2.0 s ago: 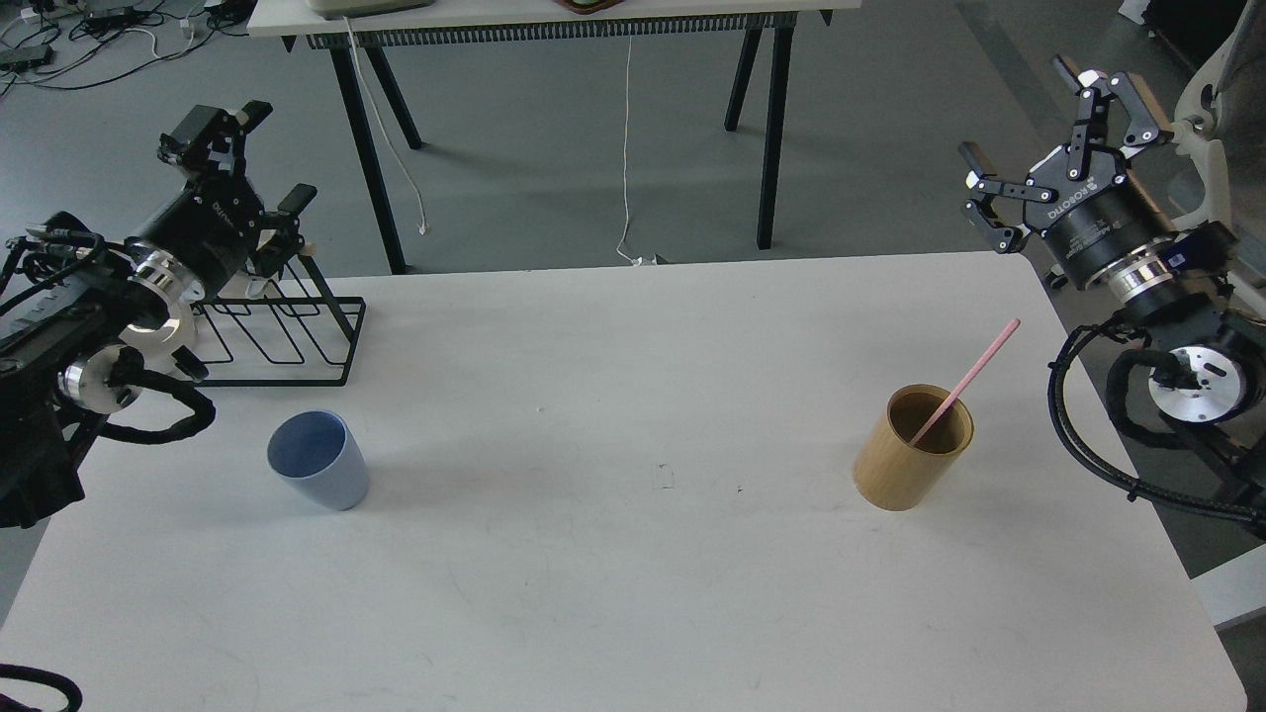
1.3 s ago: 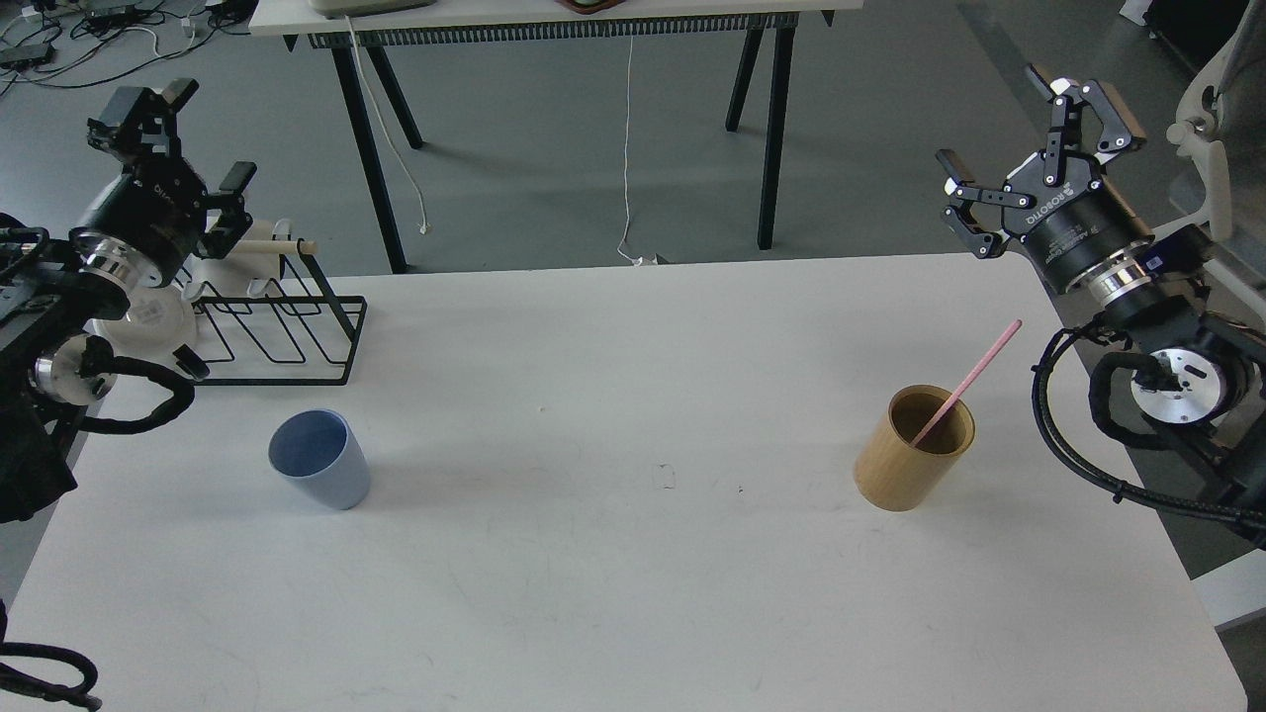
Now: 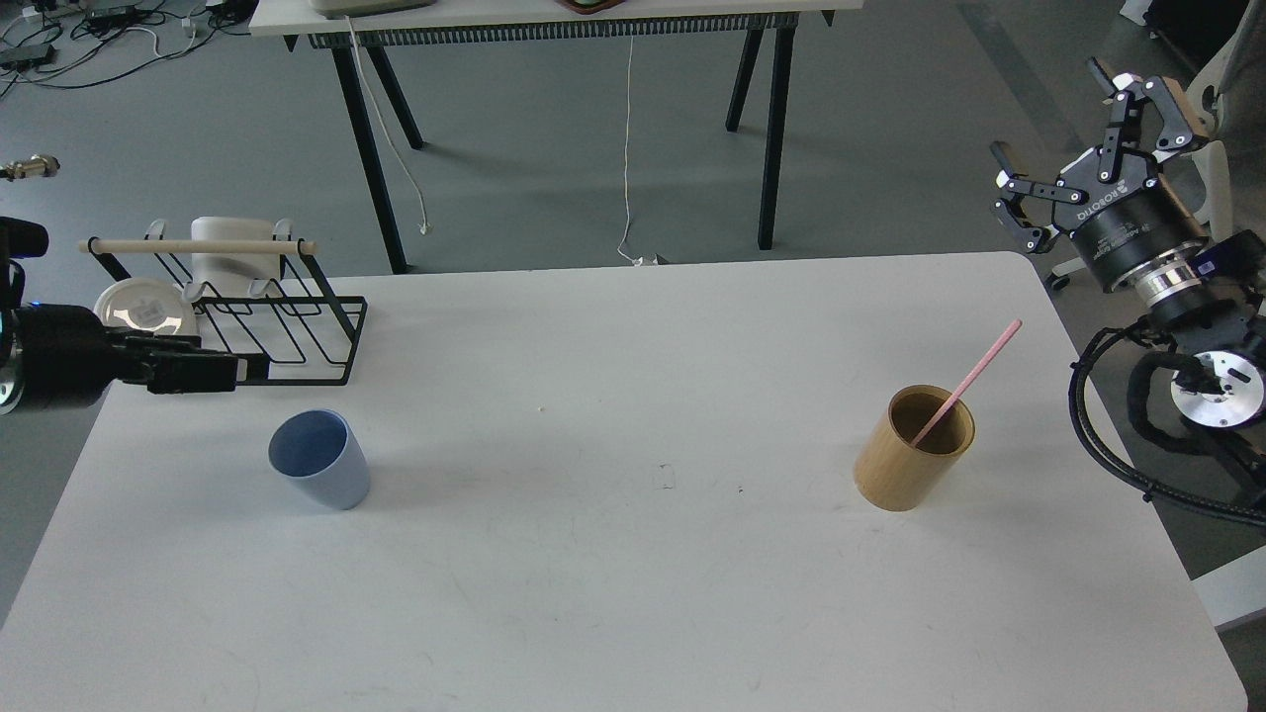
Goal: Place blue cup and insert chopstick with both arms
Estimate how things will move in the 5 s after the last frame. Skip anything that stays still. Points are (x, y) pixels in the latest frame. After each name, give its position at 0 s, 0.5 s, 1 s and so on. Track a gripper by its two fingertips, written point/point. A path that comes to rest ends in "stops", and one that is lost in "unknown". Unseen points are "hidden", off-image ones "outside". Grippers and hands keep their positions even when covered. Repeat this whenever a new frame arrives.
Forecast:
blue cup: (319, 459) (319, 459) (323, 453) (358, 410) (394, 367) (497, 309) (596, 374) (627, 413) (625, 437) stops
robot's left gripper: (256, 359)/(190, 342) (293, 420)/(231, 409) (314, 440)/(264, 435) (290, 419)/(280, 418) (292, 419)/(291, 419) (497, 267)/(496, 267) (625, 358)/(624, 357) (611, 374)/(609, 372) (644, 395)/(611, 356) (605, 178)/(571, 208) outside/(468, 43)
robot's right gripper: (1091, 67)/(1002, 143) (1101, 68)/(1012, 144) (1100, 75)/(1012, 150) (1106, 76)/(1016, 151) (1118, 77)/(1028, 152) outside/(1192, 152) outside/(1252, 167) outside/(1255, 183) outside/(1251, 185) outside/(1197, 173) (1073, 289)/(1117, 309)

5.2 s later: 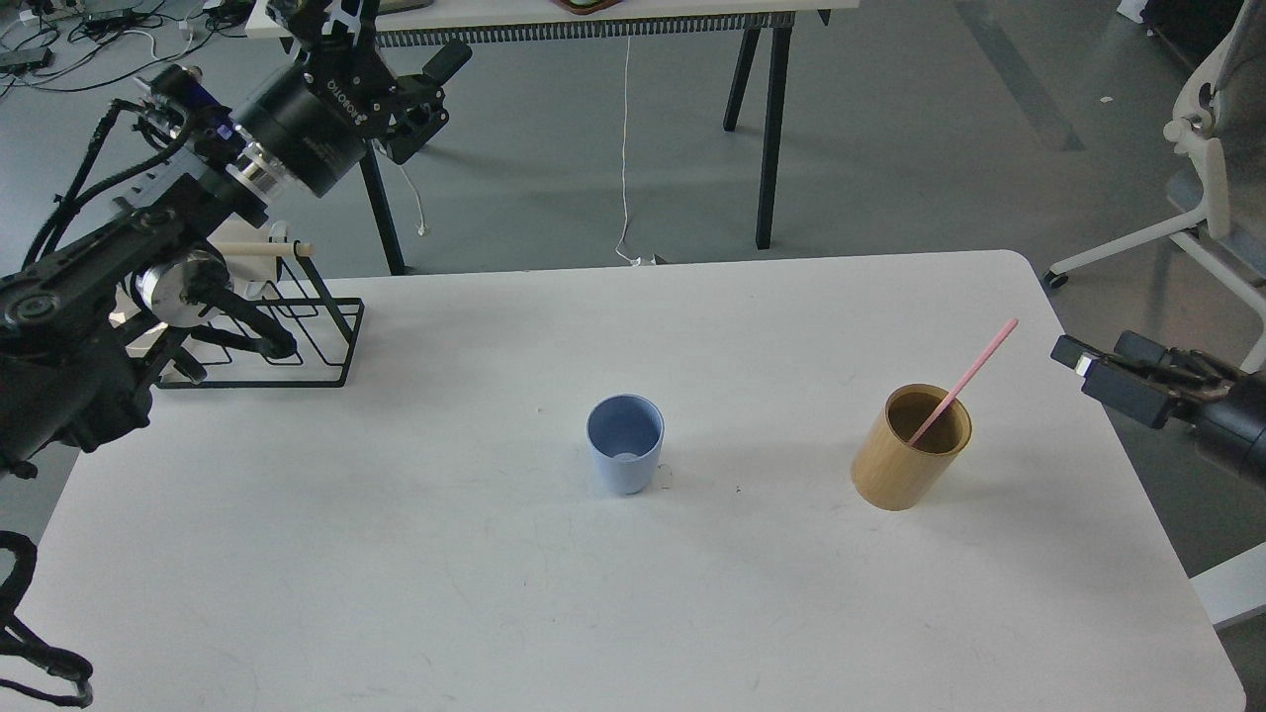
pink chopstick: (952, 398) (952, 398) (952, 398) (948, 396) (941, 391) (937, 391) (934, 390) (937, 365) (951, 273) (965, 182) (834, 210)
robot's left gripper: outside/(467, 56) (424, 6)/(465, 91) (424, 24)/(464, 107) (425, 31)/(465, 113) (423, 38)/(464, 119) (421, 50)/(461, 132) (419, 52)/(459, 133) (418, 52)/(459, 133) (415, 55)/(456, 136) (383, 99)/(420, 174) (345, 143)/(380, 215)
robot's right gripper: (1060, 347)/(1117, 343) (975, 362)/(1016, 361) (974, 348)/(993, 347) (977, 347)/(985, 346) (976, 347)/(985, 346) (954, 339)/(966, 338) (954, 335)/(961, 335) (952, 333)/(955, 333) (980, 279)/(981, 278) (1010, 115)/(1011, 115) (712, 160)/(713, 159)

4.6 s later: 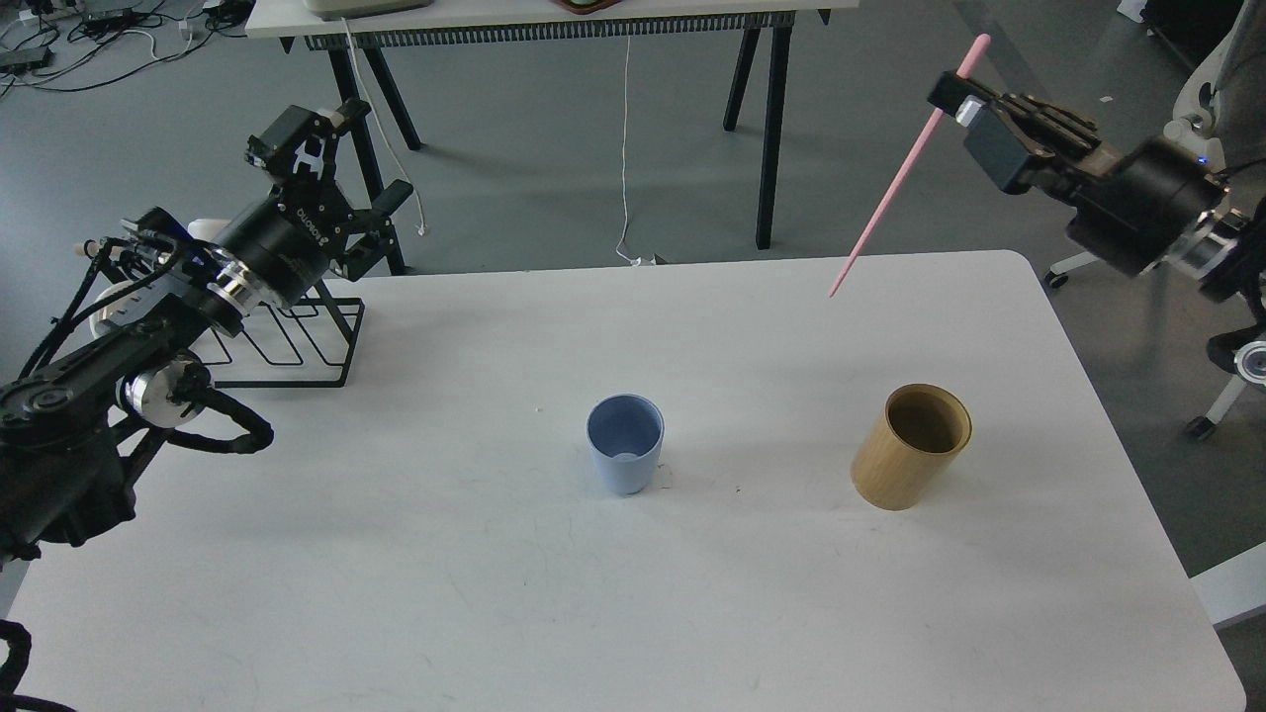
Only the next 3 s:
pink chopstick: (910, 166) (804, 227) (698, 289) (615, 342) (600, 379) (592, 394) (589, 394)
robot's left gripper: (372, 119)/(409, 193) (337, 148)/(372, 219) (333, 158)/(368, 229) (335, 162)/(369, 232) (327, 162)/(364, 233) (337, 157)/(374, 228) (382, 134)/(422, 206)
robot's right gripper: (935, 89)/(936, 89) (657, 189)/(658, 189) (623, 273)/(623, 273) (601, 282)/(603, 280) (574, 323)/(607, 286) (608, 136)/(657, 130) (949, 43)/(889, 128)

